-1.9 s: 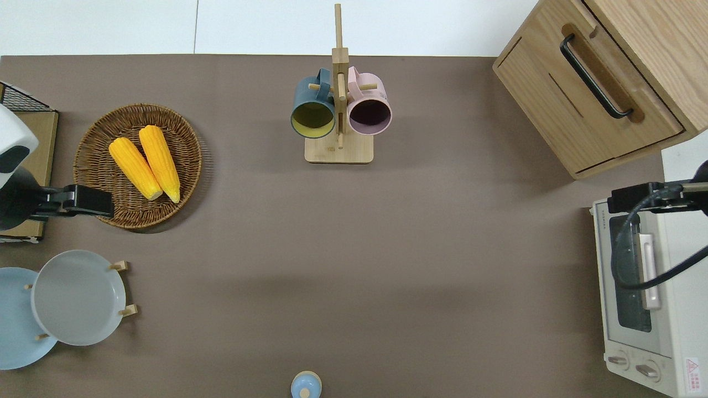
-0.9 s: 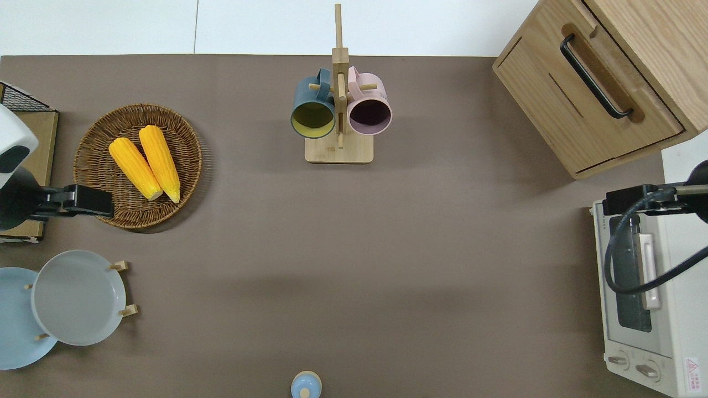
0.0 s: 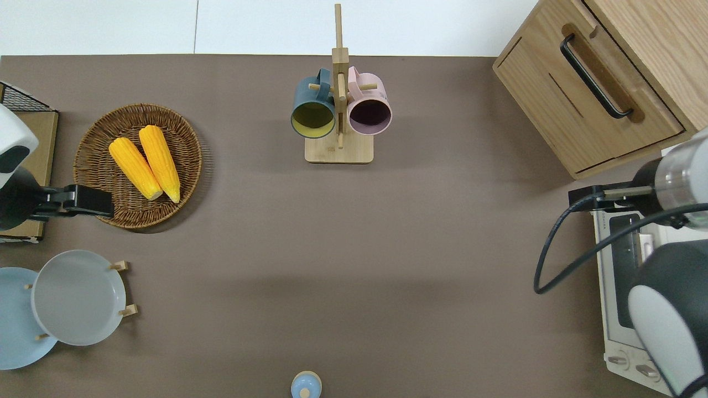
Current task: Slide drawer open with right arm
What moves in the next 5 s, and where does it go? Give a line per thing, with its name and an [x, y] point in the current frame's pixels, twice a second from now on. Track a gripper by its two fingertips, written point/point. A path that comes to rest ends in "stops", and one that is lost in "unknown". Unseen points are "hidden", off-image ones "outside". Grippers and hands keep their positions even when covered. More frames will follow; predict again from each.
robot's right gripper: [648, 200]/[582, 203] [641, 191]/[572, 198] [633, 173]/[565, 184] [608, 170]/[548, 180] [580, 171]/[529, 179] [584, 155]/[542, 169] [577, 139]/[544, 161] [578, 127]/[552, 153] [588, 111]/[563, 140] [613, 90]/[588, 121] [625, 82]/[598, 111]

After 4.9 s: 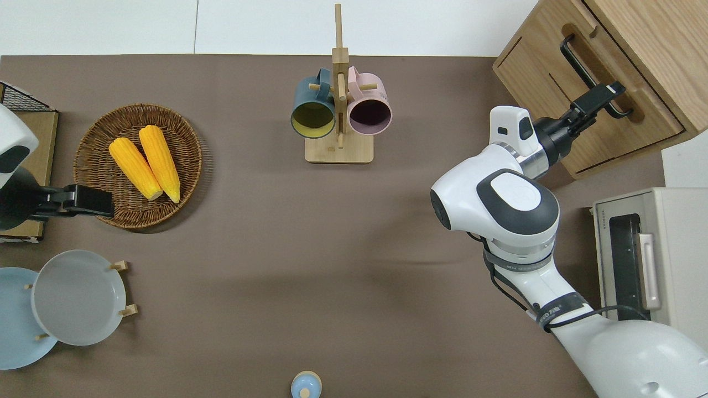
wooden drawer with black handle: [633, 55] [633, 55] [633, 55] [633, 55] [633, 55] [625, 61] [618, 66] [610, 71] [597, 79] [585, 89] [575, 96]
small green carton: hidden hidden hidden hidden hidden hidden hidden [611, 90] [596, 100] [579, 112] [567, 121]
robot's right gripper: [624, 83]/[597, 113] [632, 73]/[602, 100] [633, 71]/[600, 92] [628, 73]/[602, 90] [613, 82]/[606, 87] [611, 84]/[605, 88] [598, 93]/[591, 97] [581, 105]/[574, 109] [563, 118]/[557, 122] [546, 132]/[540, 135] [531, 144]/[525, 147]

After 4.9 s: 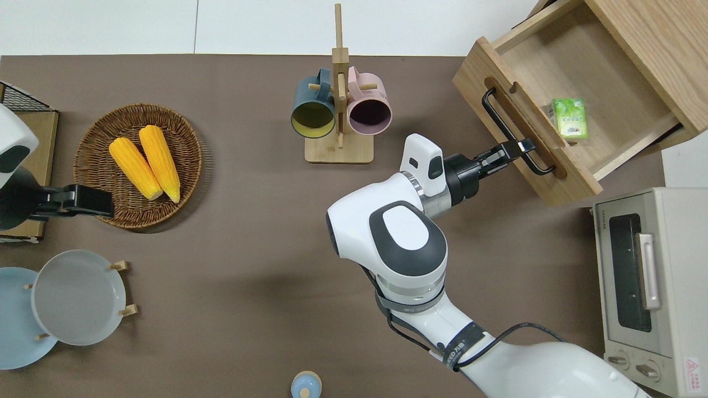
wooden drawer with black handle: [576, 95] [570, 99] [564, 104] [560, 107] [557, 110] [553, 113] stops
small green carton: [569, 119] [561, 125] [553, 132] [548, 136] [543, 141] [539, 145] stops
robot's right gripper: [534, 141]/[528, 145] [524, 150]/[518, 154] [517, 156]/[512, 160] [511, 163]/[506, 166] [507, 166]/[502, 170] [503, 172]/[498, 176] [503, 177]/[497, 180] [515, 185]/[492, 197] [515, 184]/[487, 199] [509, 189]/[482, 204] [496, 202]/[465, 218]

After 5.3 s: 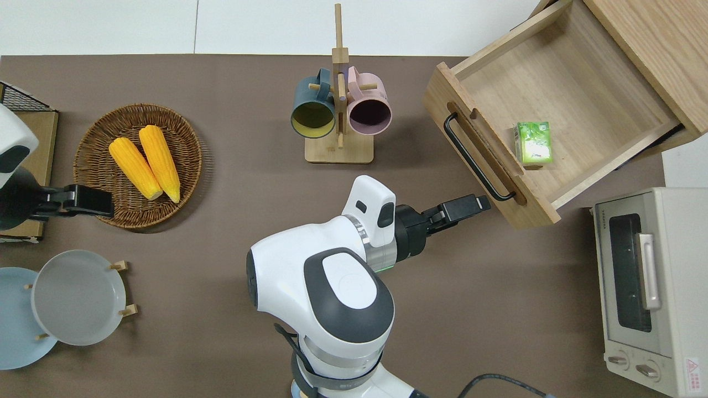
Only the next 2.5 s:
robot's right gripper: [488, 202]/[452, 218] [493, 194]/[442, 210] [534, 177]/[471, 191] [601, 180]/[534, 187] [622, 206]/[557, 208] [627, 211]/[566, 212]

